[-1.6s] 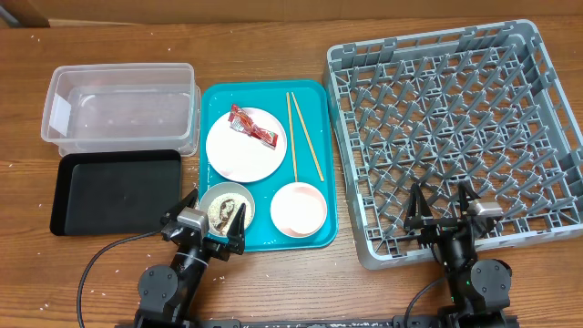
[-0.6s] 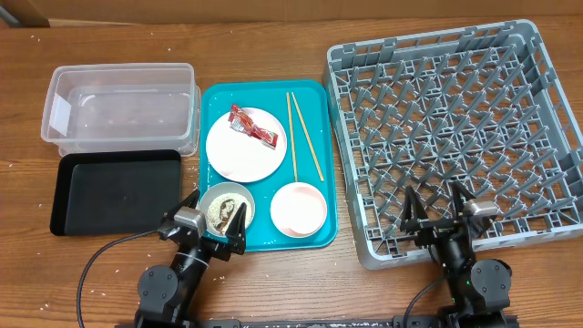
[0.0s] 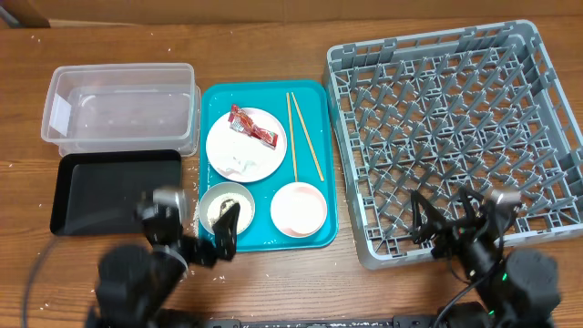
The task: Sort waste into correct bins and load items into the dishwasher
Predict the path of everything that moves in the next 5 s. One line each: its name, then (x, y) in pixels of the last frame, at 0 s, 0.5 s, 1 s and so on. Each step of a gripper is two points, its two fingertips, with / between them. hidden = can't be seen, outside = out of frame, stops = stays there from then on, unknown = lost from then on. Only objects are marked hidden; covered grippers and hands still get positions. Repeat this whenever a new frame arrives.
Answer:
white cup: (298, 208) (300, 209) (294, 197) (275, 162) (279, 157) (283, 157) (303, 157) (307, 159) (302, 179) hidden (307, 110)
pink bowl: (298, 210) (298, 210) (298, 210) (298, 210) (298, 210) (290, 214) (279, 219) stops
white plate: (246, 145) (246, 145) (246, 145) (246, 145) (246, 145) (246, 145) (246, 145) (245, 145) (245, 145) (245, 134) (245, 118)
red wrapper: (252, 127) (252, 127) (252, 127) (252, 127) (252, 127) (252, 127) (252, 126) (251, 126) (251, 126) (249, 115) (246, 98)
crumpled white napkin: (241, 158) hidden hidden hidden hidden hidden hidden hidden (241, 158) (243, 146) (246, 129)
wooden chopstick: (291, 138) (291, 138) (291, 138) (291, 138) (291, 138) (291, 135) (291, 130) (293, 128) (291, 128) (300, 102) (315, 63)
wooden chopstick: (307, 137) (307, 137) (307, 137) (307, 137) (307, 137) (307, 137) (308, 137) (311, 137) (311, 137) (315, 140) (322, 145)
robot's left gripper: (188, 195)/(236, 204) (255, 188)/(299, 194) (283, 204)/(287, 205) (257, 161)/(257, 161) (270, 161)/(270, 161) (265, 168)/(272, 160) (260, 165)/(263, 164) (274, 147)/(295, 151) (295, 156)/(314, 163) (283, 177)/(297, 181) (291, 174)/(291, 174)
robot's right gripper: (414, 192)/(460, 187) (391, 154)/(434, 153) (382, 160)/(420, 165) (368, 144)/(399, 142) (296, 175)/(306, 152) (291, 181)/(300, 165) (300, 177)/(317, 158) (356, 148)/(393, 154) (417, 141)/(452, 165) stops

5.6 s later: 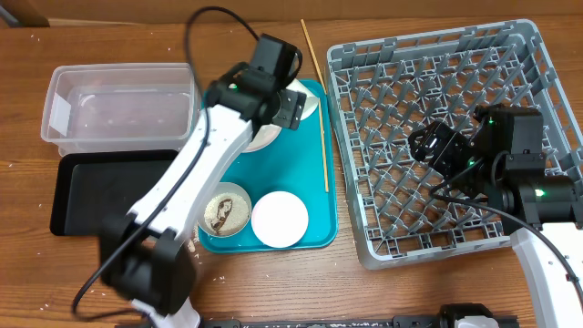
white cup: (301, 100) (298, 96) (296, 92) (286, 112) (277, 131) (290, 150) (299, 147) (378, 188) (392, 204) (385, 210) (385, 210)
grey bowl: (223, 210) (223, 210) (223, 210) (223, 210) (223, 210) (223, 210) (223, 210) (223, 210) (223, 210) (223, 210) (203, 194)
white rice: (226, 213) (226, 213) (226, 213) (226, 213) (226, 213) (226, 213) (226, 213) (226, 213) (226, 213) (226, 213) (203, 200)
brown food scrap: (221, 214) hidden hidden hidden (221, 214) (221, 214) (221, 214) (221, 214) (221, 214) (221, 214) (198, 200)
robot's left gripper: (256, 97)/(292, 108) (293, 96)/(319, 111) (290, 94)/(303, 100) (283, 103)/(283, 103) (267, 140)/(267, 140) (280, 156)/(280, 156) (274, 156)/(286, 150) (225, 145)/(263, 137) (224, 155)/(272, 151) (225, 188)/(256, 180) (242, 206)/(258, 200)
robot's right gripper: (411, 139)/(446, 163) (399, 147)/(435, 171) (398, 143)/(433, 167) (396, 142)/(432, 163) (309, 153)/(327, 134) (287, 176)/(292, 141) (293, 164)/(297, 143) (388, 193)/(417, 197) (381, 204)/(419, 210) (370, 158)/(418, 168) (370, 159)/(418, 169)

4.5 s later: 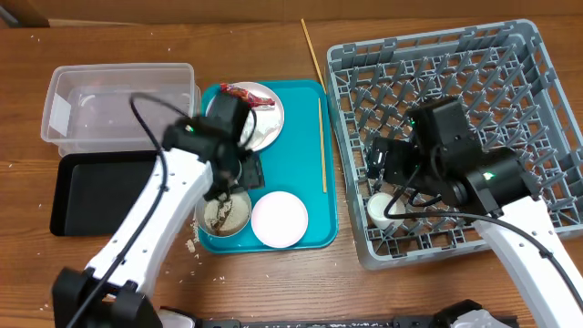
grey bowl: (223, 210) (203, 194) (183, 179) (163, 163) (157, 168) (164, 174) (181, 181) (198, 189) (223, 196) (233, 200) (233, 200)
white rice: (226, 213) (203, 200) (179, 186) (156, 173) (146, 193) (142, 199) (142, 196) stops
brown food scrap: (221, 214) (198, 200) (174, 186) (150, 172) (156, 198) (158, 208) (158, 208) (158, 208) hidden (158, 208) (158, 208)
robot's left gripper: (225, 188)/(256, 180) (242, 206)/(258, 200) (246, 191)/(246, 191) (168, 147)/(168, 147) (143, 157)/(143, 157) (144, 156)/(143, 156) (149, 155)/(149, 154) (219, 182)/(221, 182) (237, 195)/(259, 193) (223, 121)/(261, 117) (238, 125)/(238, 125)

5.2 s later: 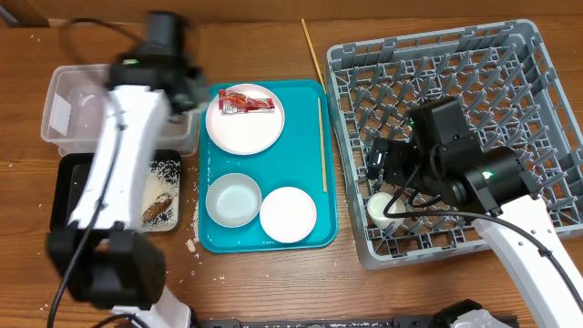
red wrapper: (245, 103) (245, 103) (248, 106) (209, 100) (146, 122) (133, 128) stops
robot's left gripper: (180, 98)/(181, 98) (191, 72)/(234, 58) (247, 111)/(263, 101) (230, 103)/(230, 103) (142, 125)/(183, 101) (173, 172)/(234, 170) (151, 134)/(218, 144) (199, 175)/(248, 204) (216, 191)/(258, 220) stops
robot's right gripper: (369, 160)/(417, 169) (369, 160)/(417, 169) (369, 160)/(417, 169) (370, 164)/(419, 173) (370, 162)/(418, 172) (370, 162)/(418, 172) (370, 162)/(418, 172) (370, 162)/(418, 172) (370, 162)/(418, 172) (368, 161)/(416, 171) (290, 204)/(323, 197)

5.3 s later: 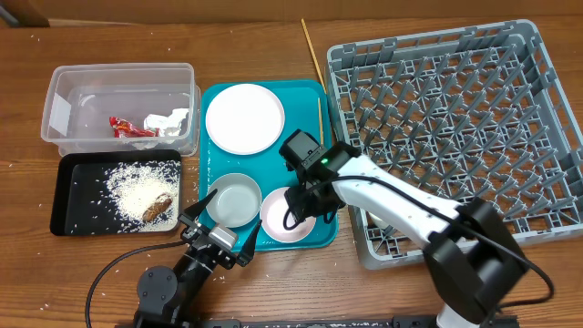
pink bowl: (288, 214) (326, 169) (364, 123) (410, 110) (457, 106) (421, 126) (409, 140) stops
grey bowl: (233, 200) (232, 200) (231, 200) (230, 200) (230, 200) (230, 200) (230, 200) (328, 158) (426, 117) (504, 86) (504, 96)
robot's right gripper: (297, 216)/(321, 207) (318, 211)/(318, 211) (379, 145)/(380, 145) (495, 124)/(495, 124) (464, 127)/(464, 127) (410, 138)/(424, 139) (280, 155)/(305, 152) (251, 193)/(267, 190) (312, 158)/(312, 158) (530, 121)/(530, 121) (515, 132)/(516, 132)

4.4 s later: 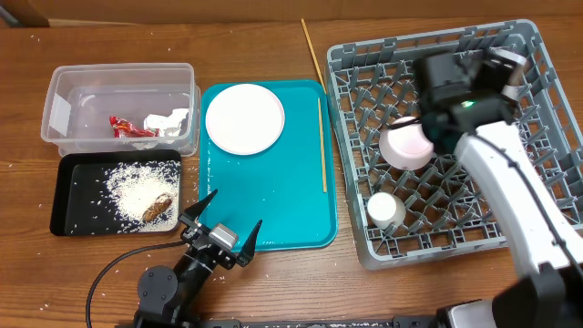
grey bowl: (504, 84) (504, 94) (504, 104) (504, 115) (475, 128) (460, 131) stops
wooden chopstick: (322, 145) (322, 145) (322, 145) (322, 145) (322, 145) (322, 145) (321, 145) (325, 128) (341, 87) (358, 130) (363, 137)
robot's right gripper: (513, 110)/(513, 110) (519, 134)/(520, 134) (514, 122)/(514, 122) (514, 130)/(514, 131) (458, 136)/(477, 136) (301, 134)/(325, 132) (307, 148)/(327, 145) (315, 160)/(316, 160) (344, 99)/(345, 99) (343, 115)/(367, 110) (296, 59)/(320, 50)

